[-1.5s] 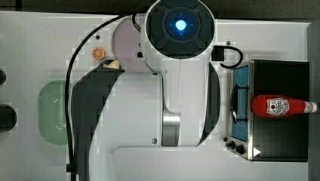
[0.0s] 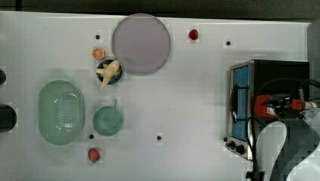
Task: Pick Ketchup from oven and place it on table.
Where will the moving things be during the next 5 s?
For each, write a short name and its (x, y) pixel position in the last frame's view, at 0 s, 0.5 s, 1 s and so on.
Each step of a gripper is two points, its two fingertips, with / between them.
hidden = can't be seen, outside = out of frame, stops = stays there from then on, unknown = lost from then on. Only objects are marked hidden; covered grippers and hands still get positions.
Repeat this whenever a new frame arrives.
red ketchup bottle: (282, 106) (282, 106) (282, 106) (282, 106) (282, 104) (283, 94) (252, 89) (207, 87) (178, 91) hidden hidden
gripper: (277, 135)/(270, 106) (300, 129)/(298, 101) (287, 123)/(287, 97) (271, 121)/(271, 101) (272, 119)/(272, 101) (286, 109)/(282, 87) (242, 81)/(230, 57) (172, 83)/(157, 67) (174, 99)/(162, 86) (175, 111)/(165, 99) (175, 110)/(162, 94)

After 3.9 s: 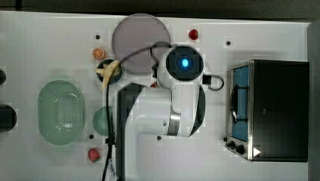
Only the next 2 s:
gripper: (174, 94)/(162, 80) (175, 110)/(165, 98) (177, 113)/(163, 97) (176, 88)/(159, 69) (184, 70)/(161, 42)

